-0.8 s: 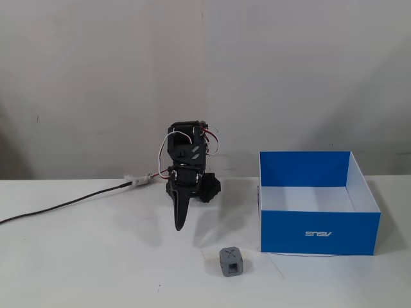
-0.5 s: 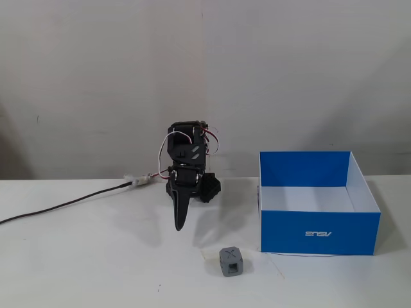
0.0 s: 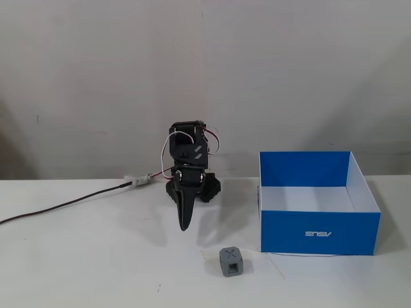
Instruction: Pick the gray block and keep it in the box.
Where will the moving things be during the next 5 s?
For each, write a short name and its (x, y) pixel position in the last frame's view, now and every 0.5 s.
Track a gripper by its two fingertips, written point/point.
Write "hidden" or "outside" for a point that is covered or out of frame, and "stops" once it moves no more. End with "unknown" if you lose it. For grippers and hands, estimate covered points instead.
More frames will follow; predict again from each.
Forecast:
gray block: (231, 262) (231, 262) (231, 262) (231, 262) (231, 262) (221, 245) (230, 212) (274, 171) hidden hidden hidden
gripper: (191, 233)/(191, 233) (197, 218)/(197, 218) (219, 224)/(222, 237) (228, 243)/(234, 279) (226, 252)/(231, 281) (223, 253)/(224, 264) (224, 202)/(226, 208) (271, 173)/(280, 174) (286, 182)/(311, 185) (266, 174)/(274, 170) (201, 192)/(201, 192)

